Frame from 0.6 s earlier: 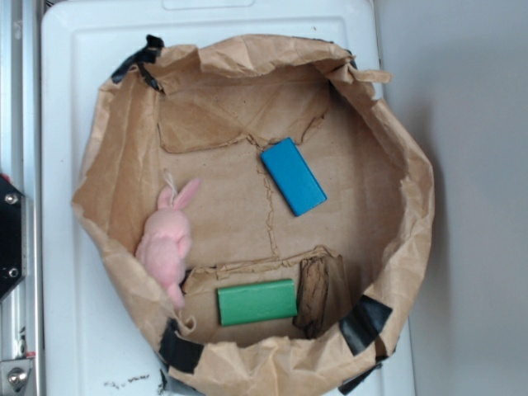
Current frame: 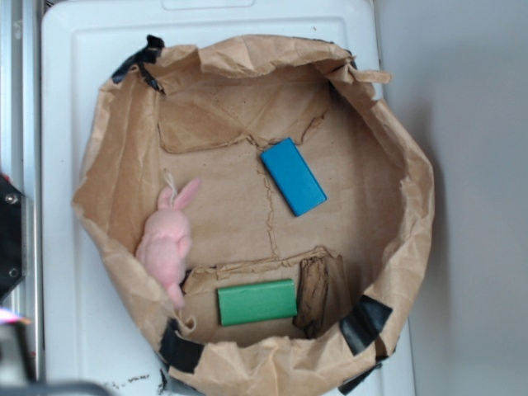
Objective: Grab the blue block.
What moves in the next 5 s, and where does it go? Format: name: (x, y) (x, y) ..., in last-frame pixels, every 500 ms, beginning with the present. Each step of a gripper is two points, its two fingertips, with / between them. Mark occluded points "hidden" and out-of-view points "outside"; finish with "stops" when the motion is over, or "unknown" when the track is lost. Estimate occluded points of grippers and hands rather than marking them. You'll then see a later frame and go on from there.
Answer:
robot gripper: outside outside outside (285, 241)/(367, 194) (283, 224)/(361, 181) (282, 206)/(355, 167) (276, 205)/(348, 167) (256, 188)/(323, 153) (254, 177)/(314, 147) (279, 188)/(327, 162) (273, 184)/(310, 166)

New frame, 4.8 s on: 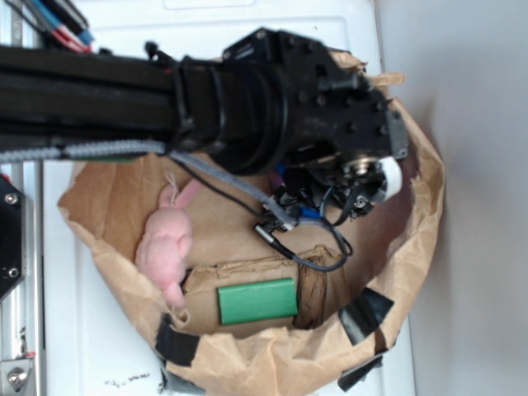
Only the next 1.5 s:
blue block: (295, 176) (284, 174) (272, 173) (261, 171)
robot gripper: (278, 185)/(314, 166) (265, 182)/(303, 166) (252, 179)/(293, 166) (239, 176)/(283, 167)

